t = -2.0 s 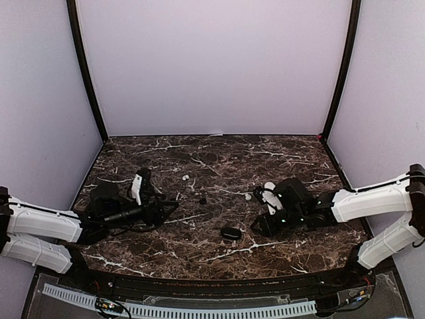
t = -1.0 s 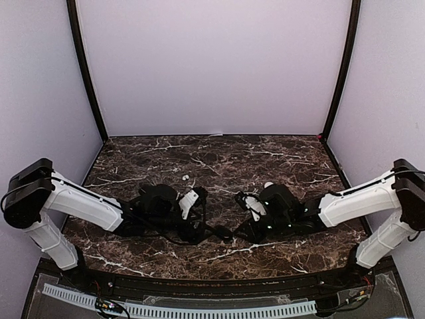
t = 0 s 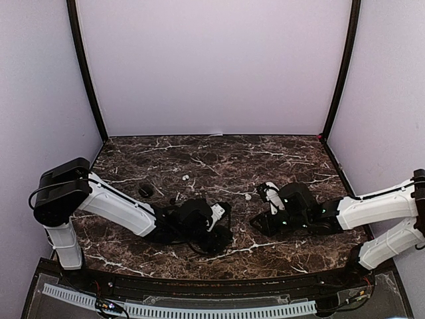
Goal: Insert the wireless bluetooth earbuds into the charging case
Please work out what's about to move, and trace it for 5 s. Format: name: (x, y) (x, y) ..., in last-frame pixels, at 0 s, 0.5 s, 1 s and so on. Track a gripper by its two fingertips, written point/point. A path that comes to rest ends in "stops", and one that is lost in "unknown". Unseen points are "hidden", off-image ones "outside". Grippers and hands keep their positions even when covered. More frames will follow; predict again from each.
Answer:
black charging case: (223, 235) (223, 234) (218, 220) (215, 222) (215, 228) (216, 232) (218, 234) (222, 237) (225, 233) (222, 226) (223, 229)
robot's left gripper: (211, 225)/(228, 242) (215, 225)/(229, 238) (214, 218)/(223, 227) (213, 218)/(217, 226) (215, 224)/(215, 232) (216, 228)/(214, 237) (216, 231)/(214, 238) (207, 217)/(209, 232) (196, 209)/(199, 230) (201, 212)/(204, 232) (212, 219)/(214, 234)
robot's right gripper: (251, 222)/(257, 219) (251, 221)/(257, 218) (247, 210)/(255, 201) (247, 215)/(254, 195) (234, 233)/(233, 212) (225, 237)/(221, 221) (220, 240)/(217, 232) (224, 242)/(222, 235) (230, 238)/(229, 231) (224, 227)/(225, 222) (224, 231)/(225, 226)

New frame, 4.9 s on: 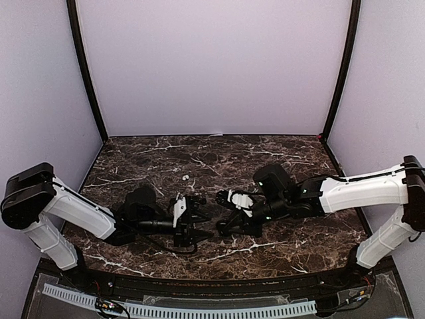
black charging case: (223, 228) (220, 231) (216, 230) (213, 230) (210, 230) (209, 229) (208, 228) (208, 228) stops
robot's left gripper: (210, 218)/(212, 234) (213, 226)/(215, 238) (214, 229)/(214, 235) (212, 231)/(213, 237) (210, 228)/(210, 235) (210, 228)/(211, 235) (209, 232)/(208, 239) (207, 228)/(207, 235) (206, 226)/(206, 232) (206, 228)/(205, 234) (204, 229)/(203, 236)
robot's right gripper: (225, 230)/(226, 225) (221, 234)/(221, 229) (216, 235)/(217, 226) (231, 235)/(234, 219) (227, 238)/(231, 216) (215, 238)/(217, 216) (221, 228)/(226, 207) (231, 223)/(238, 202) (214, 236)/(216, 216) (204, 234)/(205, 214) (211, 229)/(213, 209)

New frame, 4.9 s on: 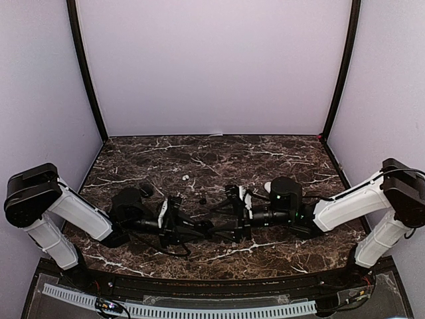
black charging case: (205, 229) (206, 229) (207, 227) (212, 222) (217, 217) (216, 211) (211, 210) (210, 212) (210, 214) (198, 206) (175, 189)
robot's left gripper: (204, 229)/(203, 235) (204, 229)/(203, 236) (204, 228)/(203, 234) (204, 222)/(203, 237) (205, 219)/(206, 237) (206, 212)/(209, 227) (208, 212)/(211, 223) (209, 213)/(211, 222) (209, 217)/(210, 222) (202, 212)/(203, 216) (173, 182)/(175, 185)
robot's right gripper: (210, 230)/(212, 210) (213, 226)/(215, 208) (212, 228)/(212, 221) (214, 228)/(214, 226) (224, 213)/(225, 210) (222, 206)/(223, 204) (216, 204)/(217, 202) (216, 206)/(217, 204) (215, 210)/(217, 202) (218, 217)/(221, 204) (202, 213)/(211, 202)

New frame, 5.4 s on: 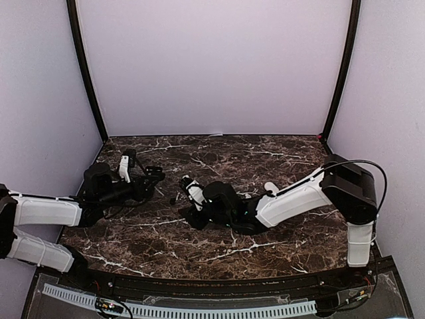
black charging case: (154, 173) (144, 170) (138, 168) (137, 167) (137, 167) (138, 167) (153, 177) (159, 180) stops
black earbud: (173, 201) hidden hidden hidden hidden hidden hidden (236, 225) stops
robot's left gripper: (153, 178)/(157, 178) (141, 169)/(145, 169) (136, 171)/(140, 172) (136, 171)/(140, 171) (136, 171)/(140, 172) (138, 172)/(141, 172) (153, 184)/(156, 185) (159, 186)/(161, 188) stops
robot's right gripper: (180, 212)/(191, 202) (166, 209)/(178, 198) (165, 206)/(177, 198) (172, 200)/(176, 198) (185, 201)/(188, 200) (216, 207)/(219, 206) (231, 213)/(237, 210) (223, 212)/(231, 206) (217, 200)/(224, 197) (208, 196)/(214, 194) (204, 197)/(210, 195)

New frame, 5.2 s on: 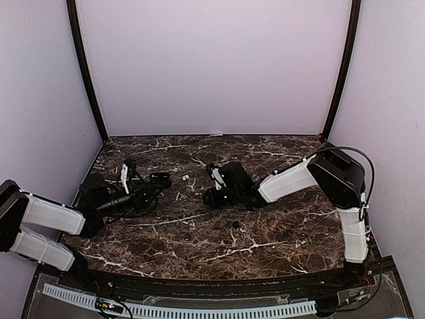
black charging case: (160, 179) (160, 179) (160, 179) (160, 179) (160, 179) (160, 179) (162, 180) (167, 185) (183, 210) (188, 224) (189, 228)
black earbud: (206, 201) (206, 201) (205, 201) (205, 201) (205, 202) (203, 202) (203, 202) (209, 200) (225, 197) (215, 221) (196, 228)
robot's left gripper: (159, 185)/(162, 187) (159, 185)/(162, 187) (159, 184)/(161, 187) (159, 184)/(161, 187) (159, 184)/(161, 187) (159, 184)/(161, 187) (159, 184)/(161, 187) (164, 189)/(166, 192) (181, 214)/(181, 219) (186, 227)/(184, 234) (188, 230)/(186, 237)
robot's right gripper: (204, 198)/(209, 196) (201, 200)/(206, 198) (203, 198)/(209, 197) (205, 198)/(210, 196) (206, 199)/(210, 198) (203, 200)/(207, 199) (201, 202)/(202, 201) (207, 200)/(208, 199) (231, 197)/(231, 196) (218, 221)/(218, 221) (199, 228)/(199, 228)

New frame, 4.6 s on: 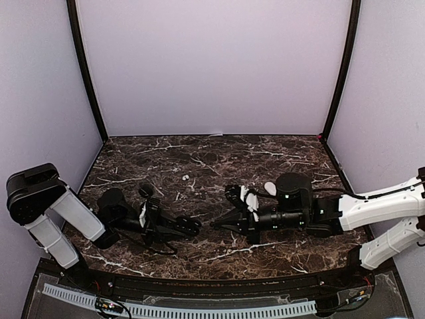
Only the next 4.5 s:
black charging case: (189, 226) (189, 228) (190, 229) (191, 230) (190, 230) (190, 228) (190, 220) (189, 212) stops
black earbud: (212, 225) (194, 228) (183, 228) hidden hidden hidden hidden hidden hidden hidden
robot's left gripper: (186, 228)/(185, 235) (188, 230)/(186, 237) (189, 231)/(187, 238) (189, 232)/(187, 238) (189, 232)/(188, 239) (189, 230)/(188, 237) (189, 221)/(188, 228) (187, 213)/(187, 220) stops
robot's right gripper: (216, 224)/(216, 224) (197, 228)/(197, 228) (184, 229)/(184, 229) (186, 227)/(186, 227) (184, 235)/(185, 228) (206, 224)/(209, 217) (235, 221)/(238, 218) (239, 234)/(239, 234) (238, 226)/(238, 226) (242, 219)/(242, 219)

